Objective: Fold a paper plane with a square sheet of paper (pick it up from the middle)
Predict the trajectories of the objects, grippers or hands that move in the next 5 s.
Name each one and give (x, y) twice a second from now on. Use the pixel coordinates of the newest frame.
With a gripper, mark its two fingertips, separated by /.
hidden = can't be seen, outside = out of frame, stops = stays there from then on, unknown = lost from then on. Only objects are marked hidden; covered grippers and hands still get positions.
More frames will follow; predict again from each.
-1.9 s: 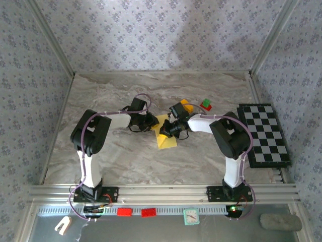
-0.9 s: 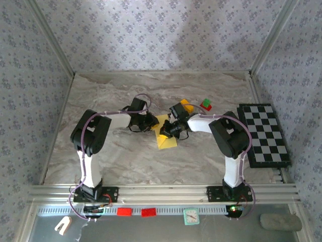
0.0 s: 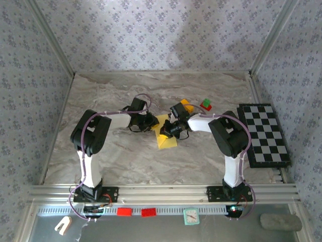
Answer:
robot's left gripper: (157, 126)/(158, 125) (149, 119)/(152, 116) (150, 120)/(152, 118) (158, 128)/(158, 128) (158, 132)/(158, 132) (157, 134)/(157, 134) (156, 134)/(156, 134) (156, 133)/(156, 133) (155, 130)/(156, 130) (159, 139)/(159, 139) (159, 143)/(159, 143)

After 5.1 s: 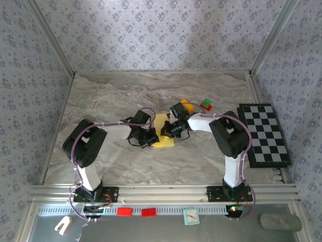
robot's left gripper: (158, 143)/(159, 143) (156, 145)/(156, 145) (154, 143)/(154, 143) (155, 142)/(156, 142) (155, 143)/(155, 143) (155, 143)/(155, 143) (154, 143)/(154, 143) (154, 143)/(154, 143) (154, 143)/(154, 143) (159, 137)/(159, 136) (160, 139)/(160, 139)
robot's right gripper: (162, 136)/(162, 136) (161, 136)/(161, 136) (161, 136)/(161, 136) (161, 136)/(161, 136) (160, 135)/(160, 135) (160, 138)/(160, 138) (161, 137)/(161, 137) (171, 125)/(171, 125) (164, 129)/(164, 129) (163, 132)/(164, 132) (163, 132)/(164, 132)

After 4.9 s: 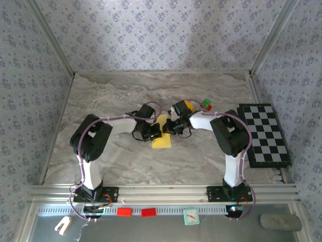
robot's left gripper: (161, 138)/(161, 138) (154, 147)/(154, 147) (155, 134)/(158, 133) (157, 129)/(159, 128) (156, 131)/(158, 130) (156, 131)/(158, 129) (156, 131)/(158, 129) (156, 131)/(157, 129) (155, 130)/(157, 129) (155, 130)/(157, 128) (147, 128)/(152, 122)
robot's right gripper: (163, 132)/(164, 132) (164, 132)/(164, 132) (164, 129)/(166, 130) (171, 128)/(175, 132) (168, 129)/(173, 133) (165, 130)/(169, 133) (164, 130)/(168, 134) (163, 130)/(168, 133) (163, 132)/(165, 134) (162, 131)/(163, 132) (162, 127)/(162, 127)

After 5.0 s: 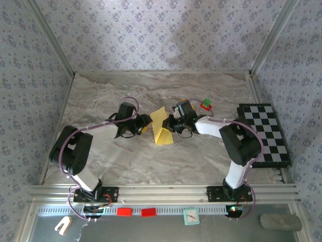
yellow paper sheet: (162, 127) (161, 109) (162, 108) (161, 106) (151, 104) hidden (141, 126) stops
robot's left gripper: (147, 128)/(152, 122) (152, 118)/(157, 107) (158, 115)/(160, 109) (159, 112)/(159, 111) (150, 112)/(151, 112) (139, 117)/(140, 117) (148, 131)/(156, 132) (137, 122)/(150, 117) (119, 122)/(133, 111) (109, 125)/(122, 114) (111, 125)/(123, 113)
robot's right gripper: (162, 126)/(162, 126) (165, 110)/(165, 110) (165, 107)/(165, 107) (167, 106)/(170, 110) (182, 108)/(190, 114) (192, 110)/(202, 117) (198, 110)/(208, 118) (181, 118)/(191, 124) (153, 123)/(161, 126) (137, 124)/(145, 126) (140, 126)/(147, 128)

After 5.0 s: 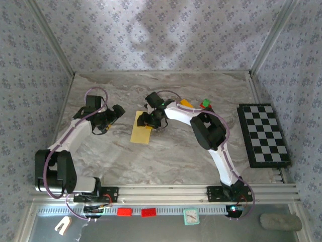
yellow paper sheet: (142, 128) (150, 129) (157, 131) (159, 132) (159, 132) (159, 132) (158, 131) stops
robot's left gripper: (111, 125)/(123, 113) (123, 137)/(134, 126) (139, 141)/(149, 133) (147, 146)/(153, 141) (148, 148)/(153, 143) (153, 143)/(156, 140) (152, 139)/(154, 136) (152, 136)/(153, 135) (152, 135)/(152, 135) stops
robot's right gripper: (140, 126)/(147, 128) (156, 130)/(164, 132) (158, 128)/(164, 131) (159, 130)/(165, 132) (159, 130)/(165, 132) (159, 130)/(165, 133) (159, 130)/(165, 132) (159, 129)/(165, 132) (163, 122)/(176, 123) (161, 134)/(174, 126) (156, 145)/(162, 135)

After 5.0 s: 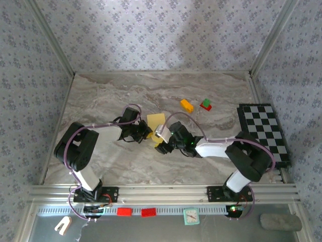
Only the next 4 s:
robot's left gripper: (152, 133)/(152, 133) (152, 133)/(152, 133) (150, 135)/(152, 133) (145, 124)/(149, 120) (150, 129)/(152, 128) (152, 130)/(153, 129) stops
robot's right gripper: (156, 145)/(162, 135) (154, 142)/(158, 135) (155, 141)/(155, 139) (154, 145)/(155, 144) (155, 144)/(155, 144) (158, 138)/(158, 138) (161, 138)/(161, 138) stops

